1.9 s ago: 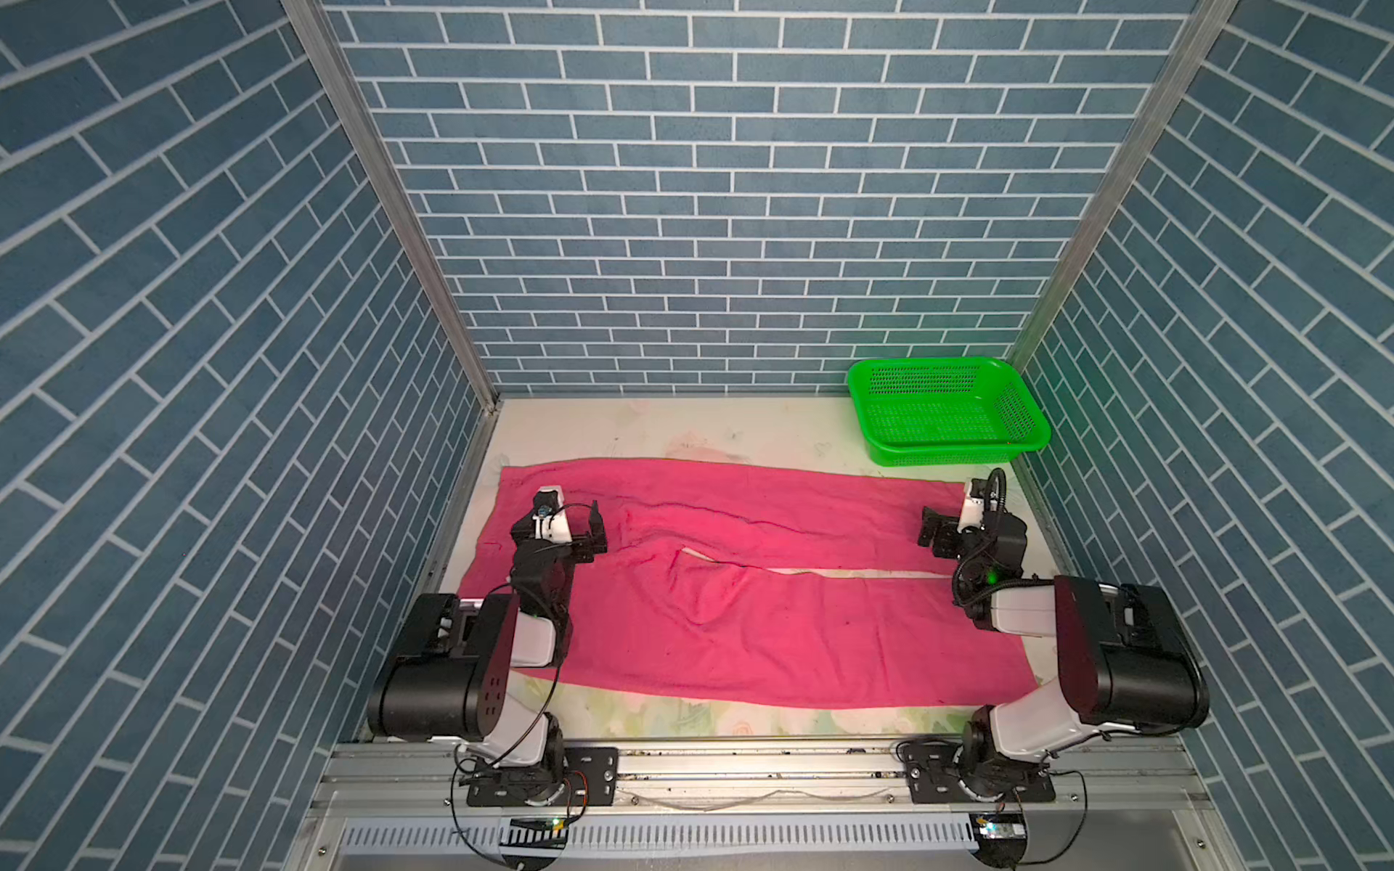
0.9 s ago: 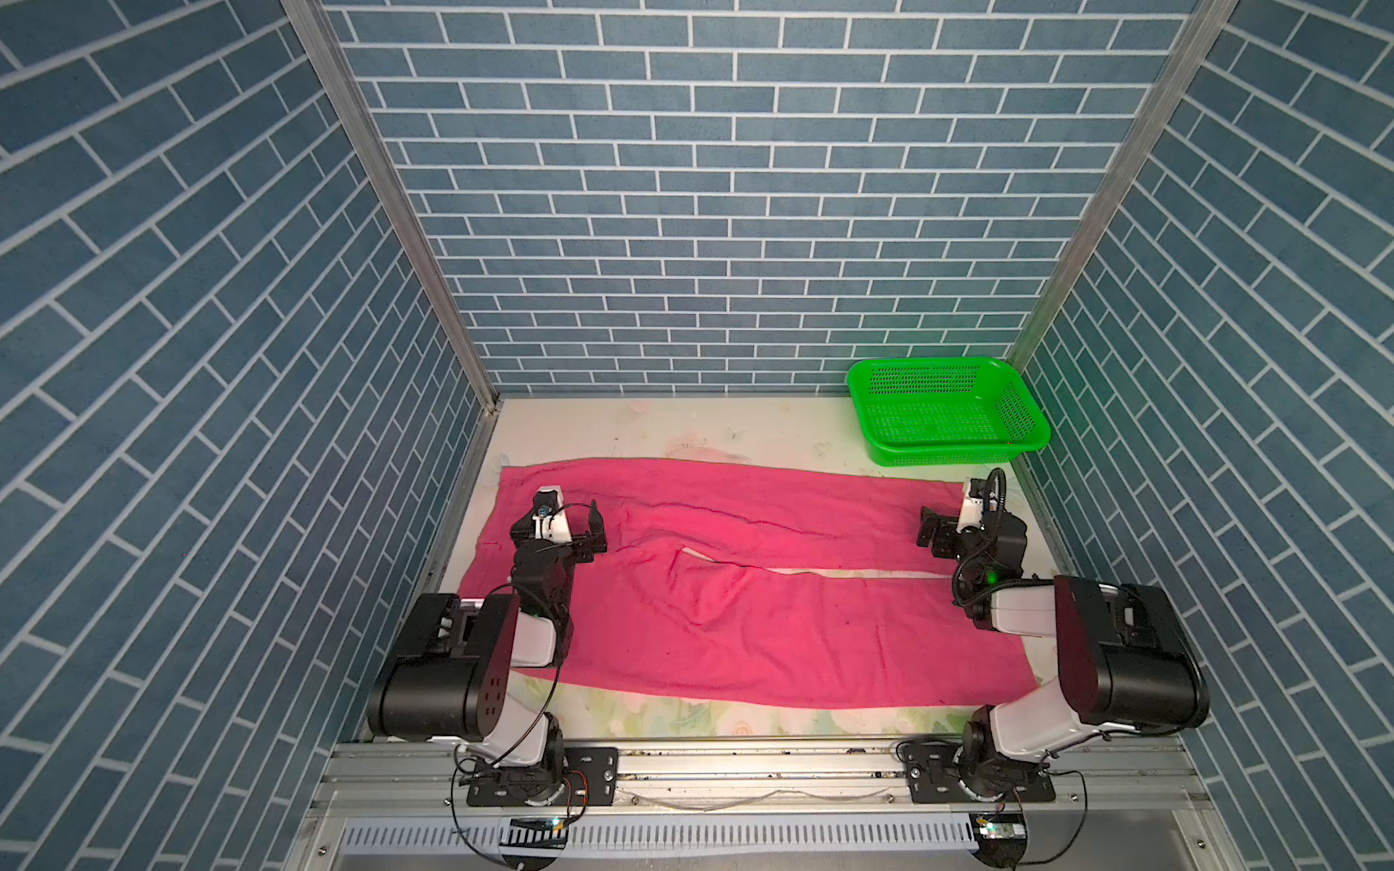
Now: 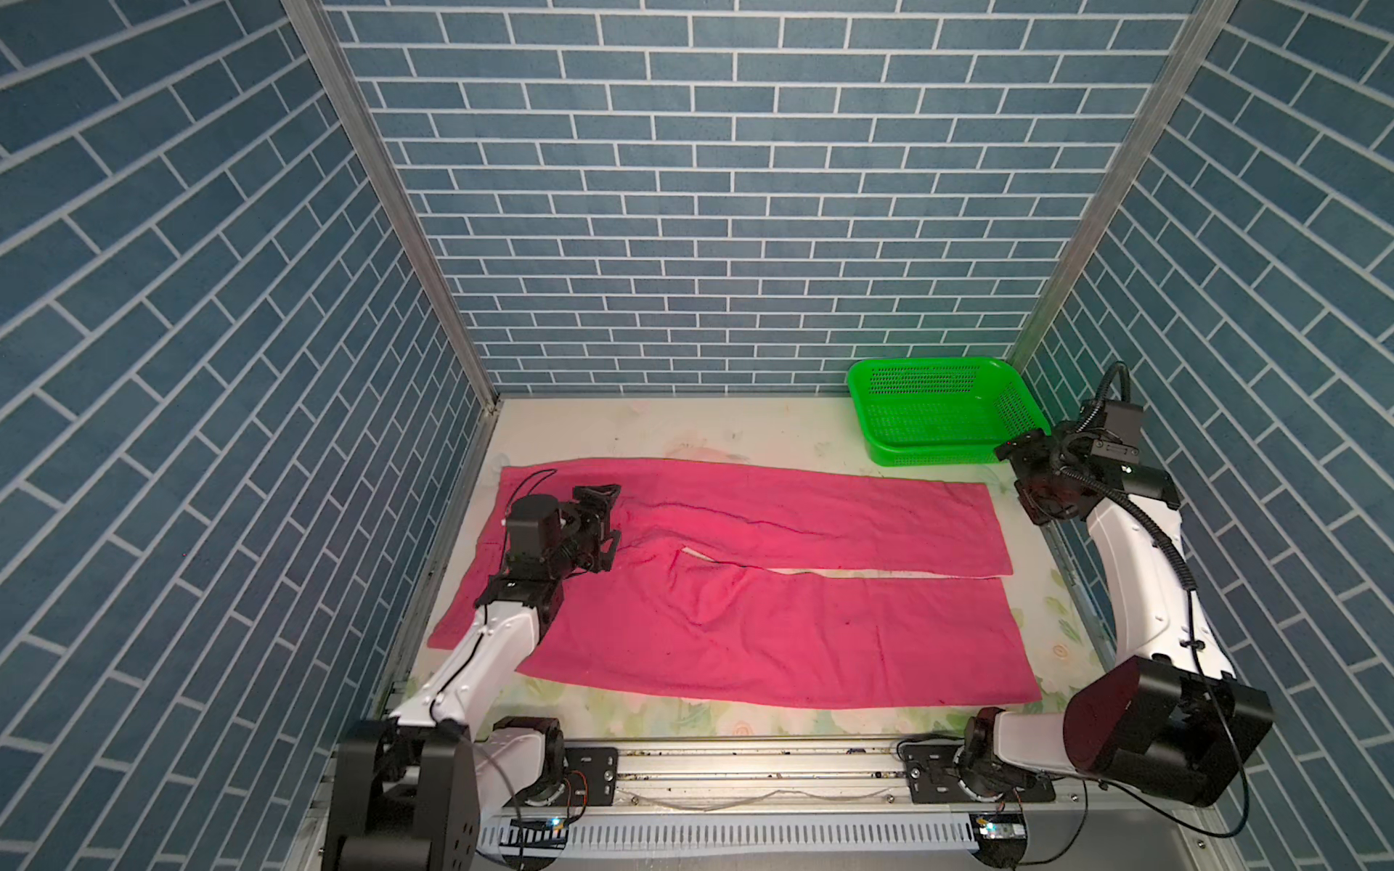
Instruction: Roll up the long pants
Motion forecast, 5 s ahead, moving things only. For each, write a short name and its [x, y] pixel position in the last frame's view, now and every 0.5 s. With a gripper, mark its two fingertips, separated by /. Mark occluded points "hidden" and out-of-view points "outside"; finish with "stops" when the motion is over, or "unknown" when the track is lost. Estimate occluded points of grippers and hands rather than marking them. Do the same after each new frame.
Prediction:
robot's left gripper: [618, 529]/[618, 486] [591, 417]/[592, 406] [575, 409]/[598, 386] [490, 488]/[506, 461] [513, 479]/[526, 453] [523, 483]/[534, 457] [531, 482]/[542, 457] [538, 449]/[544, 424] [553, 461]/[557, 439] [556, 462]/[563, 440] [556, 467]/[565, 450]
robot's right gripper: [997, 450]/[1019, 493] [1012, 490]/[1013, 491] [982, 462]/[999, 487] [978, 484]/[998, 508] [977, 498]/[999, 520] [981, 495]/[1004, 516] [977, 518]/[999, 539] stops

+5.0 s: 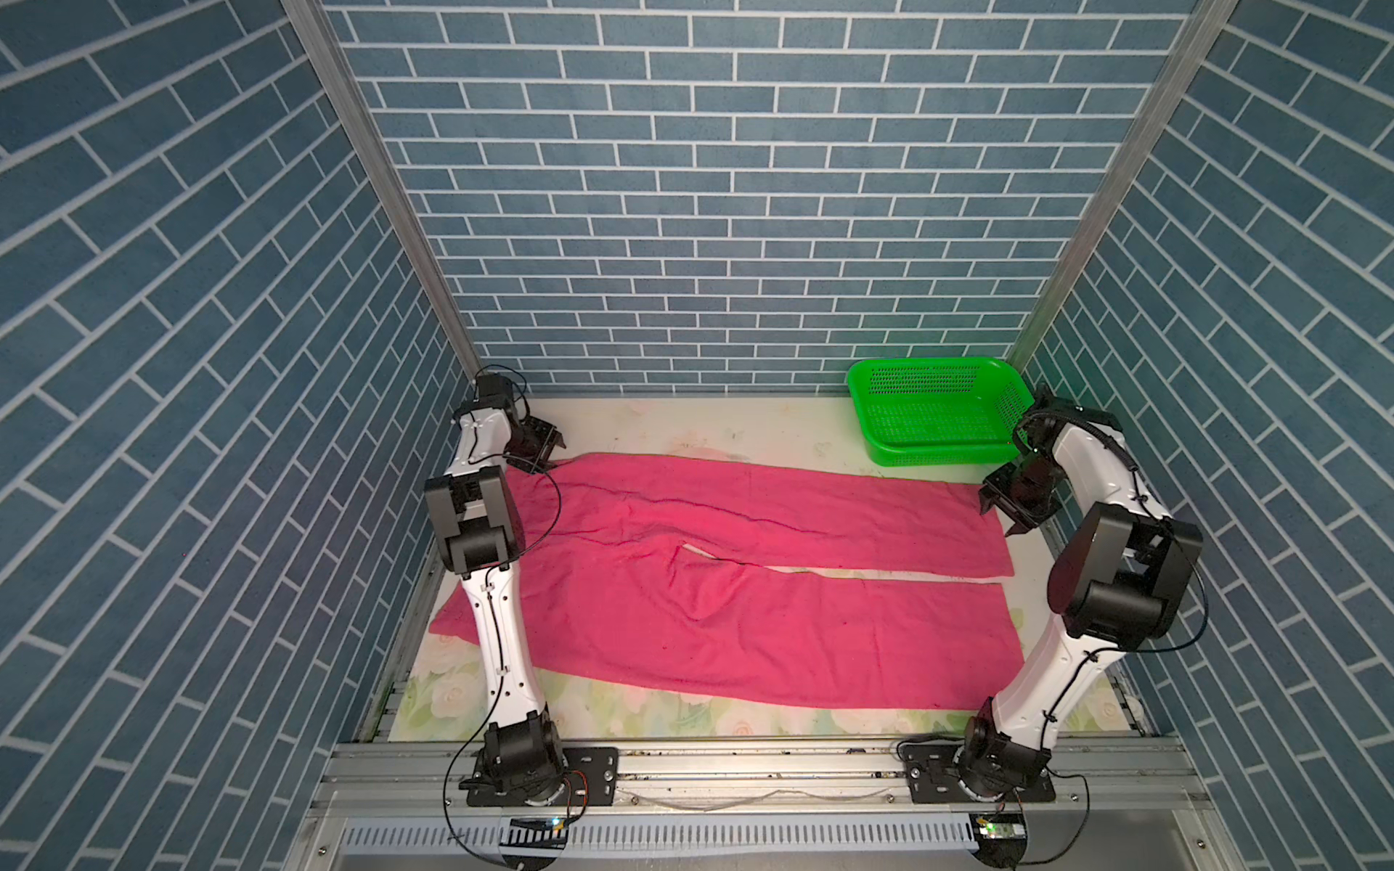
robot's left gripper: [556, 467]/[565, 450] [557, 476]/[558, 475] [549, 476]/[550, 476] [536, 487]/[537, 486] [542, 498]/[543, 497] [542, 499]/[543, 498] [538, 497]/[539, 496] [528, 502]/[529, 501] [526, 506]/[527, 505] stops
robot's right gripper: [985, 514]/[1006, 534] [987, 520]/[1009, 539] [987, 527]/[1009, 546] [971, 504]/[993, 532] [978, 478]/[982, 506] [961, 459]/[959, 482] [950, 476]/[951, 500] [956, 510]/[962, 531] [963, 527]/[972, 543] [972, 534]/[972, 534] [1013, 453]/[1014, 453]

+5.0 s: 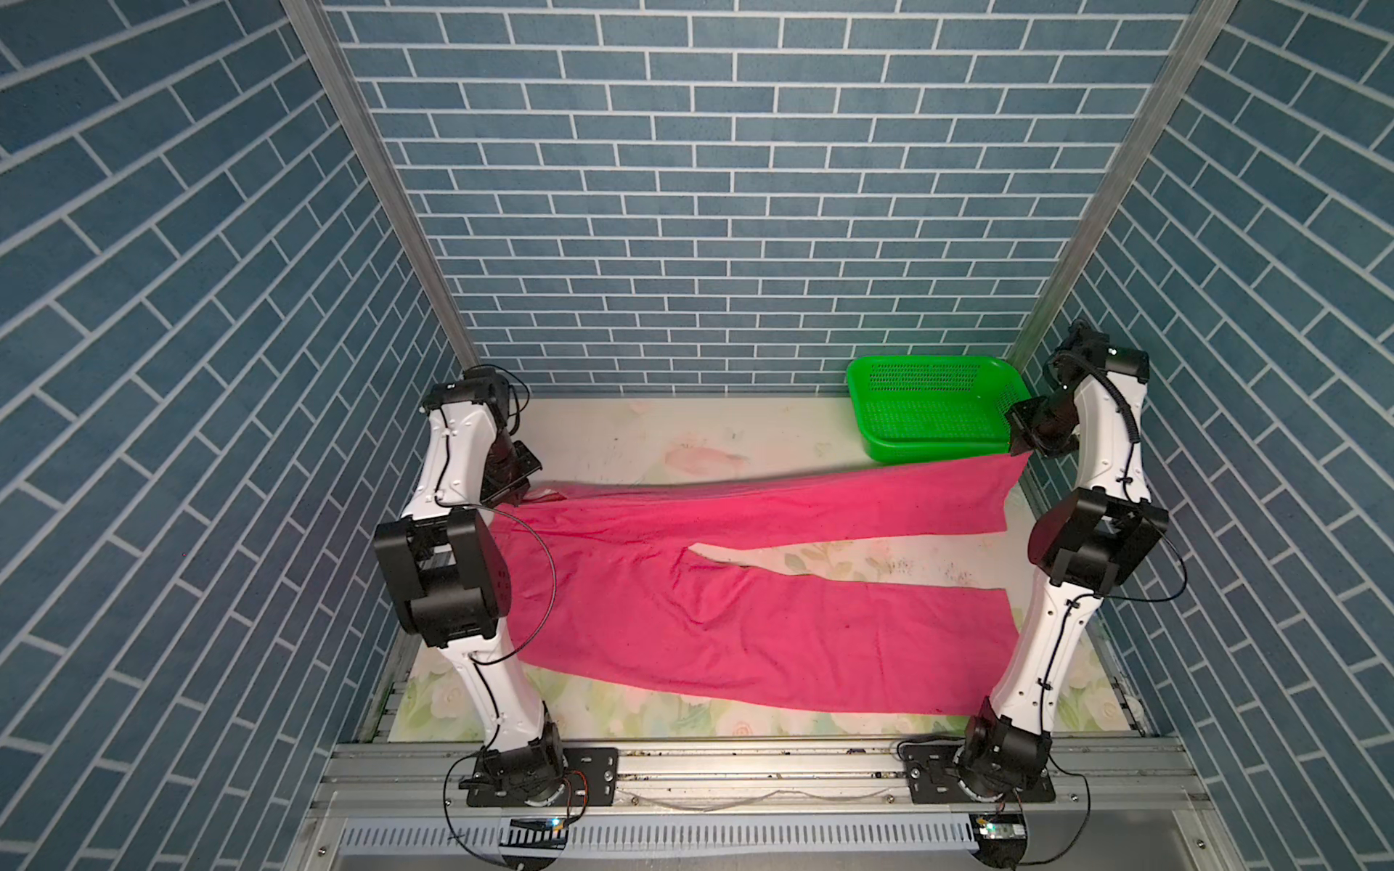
pink long pants: [730, 588] [731, 595] [731, 602] [732, 607] [732, 610] [734, 618] stops
robot's left gripper: [515, 503]/[516, 502] [516, 558]/[518, 557] [494, 478]/[495, 478] [486, 522]/[487, 521] [457, 495]/[458, 494] [474, 536]/[475, 535] [488, 586]/[489, 585] [468, 568]/[469, 567] [463, 611]/[464, 610] [457, 604]/[458, 603] [468, 629]/[469, 628]
robot's right gripper: [1013, 453]/[1014, 454] [1004, 564]/[1005, 564] [1021, 515]/[1021, 515] [1041, 539]/[1041, 539] [1052, 521]/[1052, 521] [1042, 563]/[1042, 563] [1029, 609]/[1030, 609] [1051, 609]/[1051, 609] [1033, 657]/[1034, 658] [1047, 657]/[1047, 657] [1042, 665]/[1042, 666]

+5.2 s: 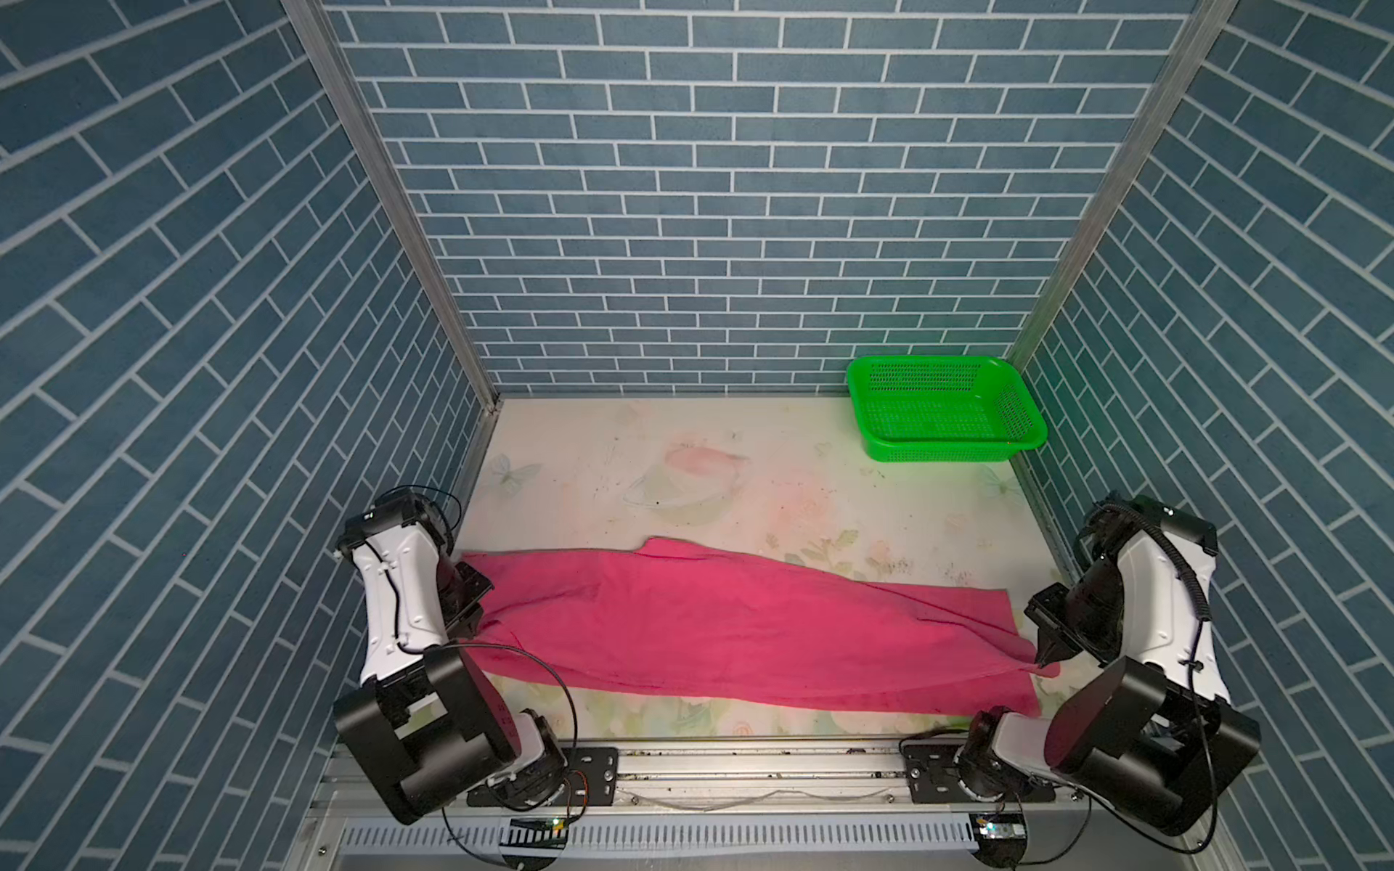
robot's left gripper: [470, 635]/[472, 634] [452, 631]/[469, 615] [446, 526]/[459, 515] [472, 532]/[492, 514] [485, 547]/[502, 531] [496, 582]/[513, 565] [495, 579]/[513, 563] [479, 519]/[507, 494] [495, 578]/[527, 557] [501, 578]/[531, 560] [502, 589]/[531, 572]
robot's right gripper: [1040, 666]/[1040, 667] [1011, 660]/[1048, 695] [1025, 617]/[1055, 646] [1007, 604]/[1036, 632] [993, 591]/[1022, 616] [985, 571]/[1013, 594] [983, 575]/[1011, 597] [964, 588]/[991, 610] stops

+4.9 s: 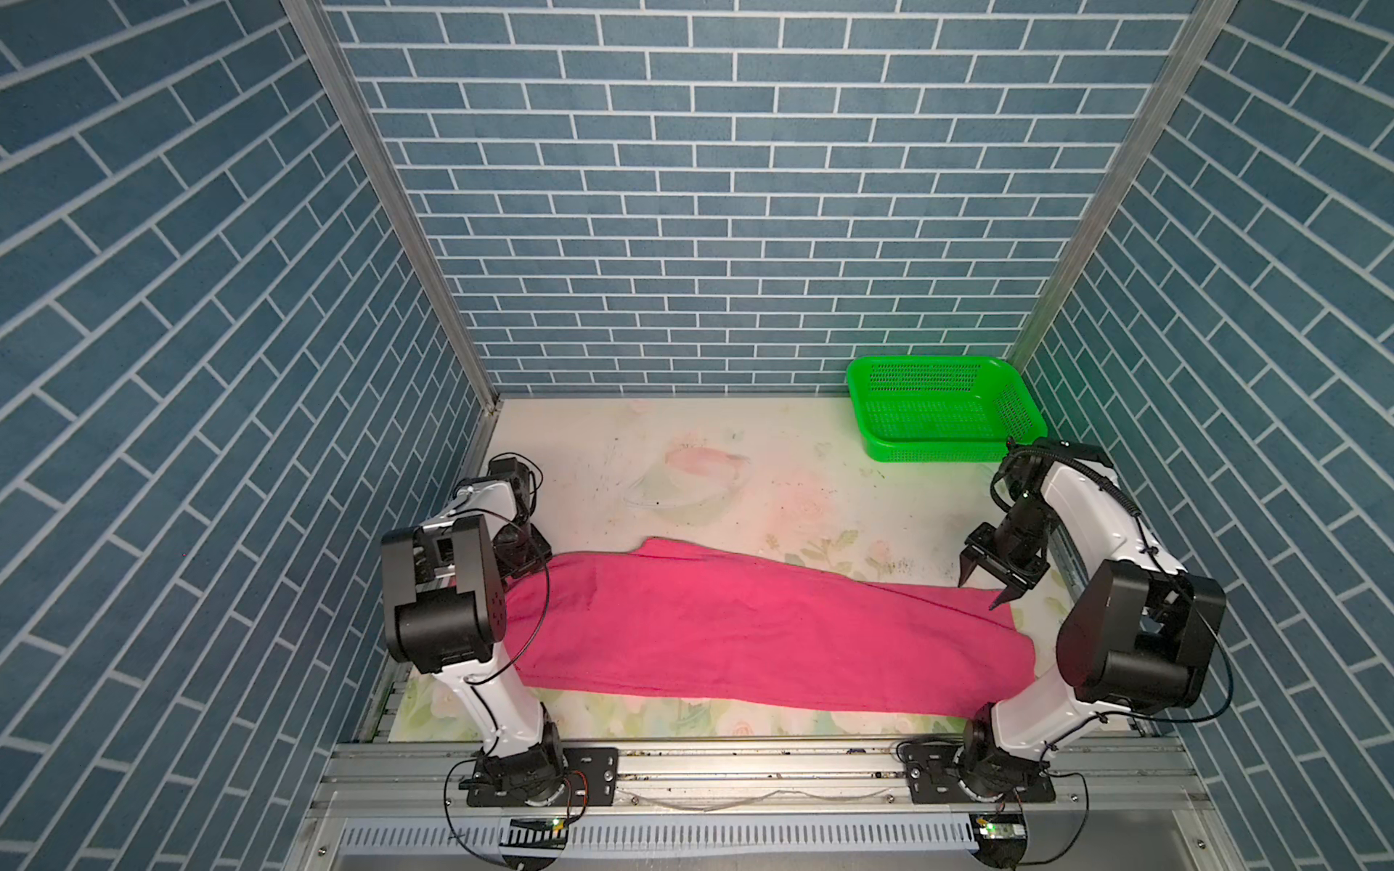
pink long pants: [725, 627] [690, 623] [690, 623] [690, 623] [690, 623] [690, 623] [694, 617] [713, 578] [723, 552] [734, 525] [734, 525]
robot's left gripper: [503, 590]/[532, 572] [466, 583]/[497, 565] [485, 553]/[512, 531] [499, 573]/[523, 551] [508, 565]/[510, 564] [508, 565]/[510, 564] [518, 555]/[520, 554] [550, 498]/[552, 497] [559, 487]/[560, 485] [568, 459]/[571, 455] [538, 417]/[560, 391]
robot's right gripper: [962, 587]/[989, 608] [959, 584]/[986, 604] [948, 592]/[975, 613] [945, 572]/[973, 591] [915, 586]/[938, 607] [890, 596]/[911, 616] [892, 595]/[911, 611] [906, 567]/[924, 583] [942, 528]/[959, 545] [942, 490]/[959, 507] [951, 451]/[970, 476]

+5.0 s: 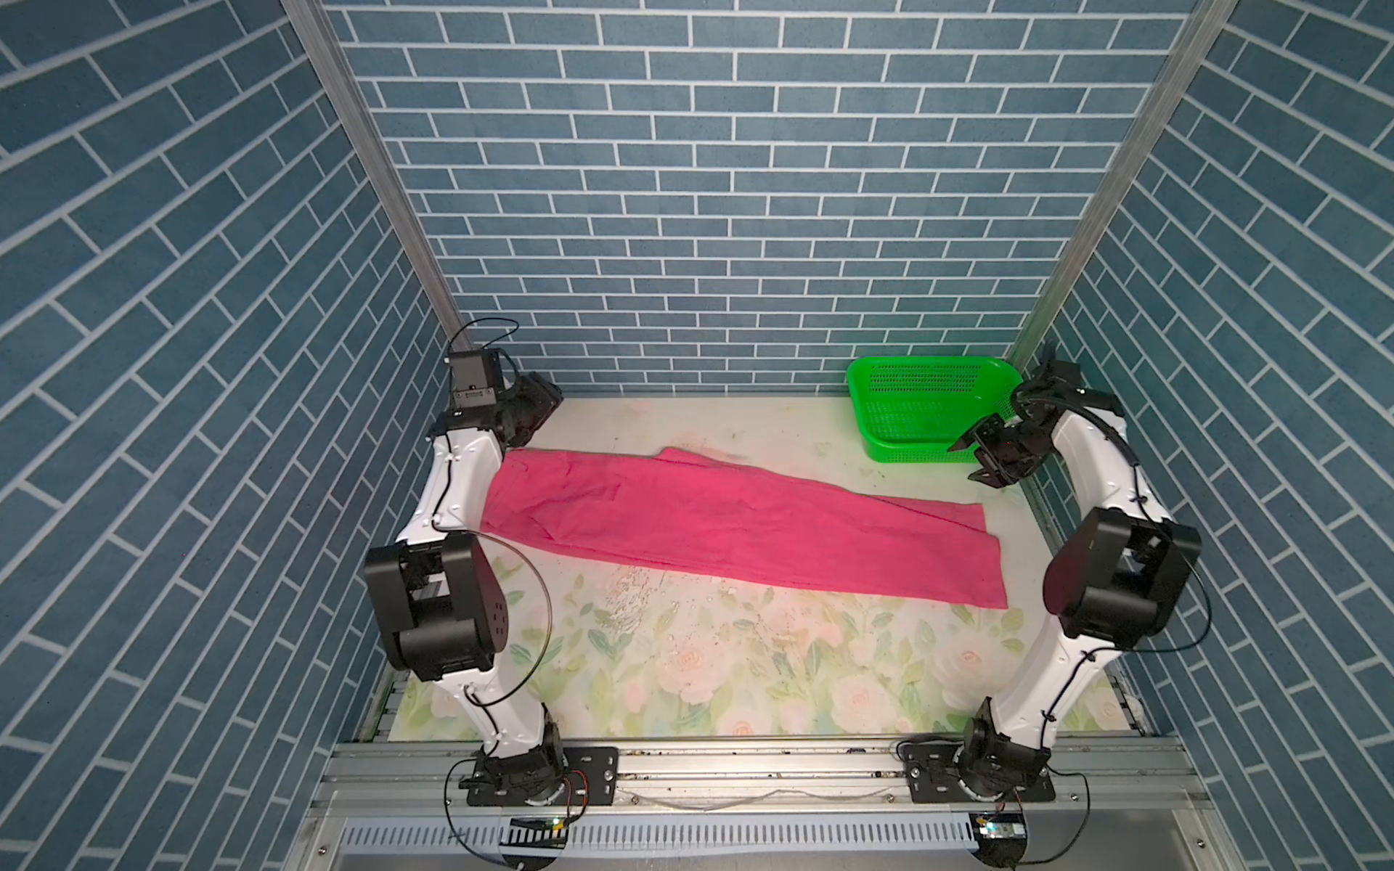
robot's left gripper: [538, 417]/[560, 391] [554, 521]/[577, 499] [558, 485]/[577, 463] [671, 442]/[690, 425] [723, 493]/[742, 478] [740, 502]/[759, 488] stops
robot's right gripper: [951, 451]/[969, 476] [966, 570]/[984, 601] [971, 603]/[978, 635] [1024, 503]/[1034, 526] [991, 527]/[999, 549] [989, 525]/[994, 540] [988, 535]/[991, 544] [982, 507]/[983, 508] [951, 496]/[952, 497] [911, 511]/[911, 511] [886, 521]/[886, 521]

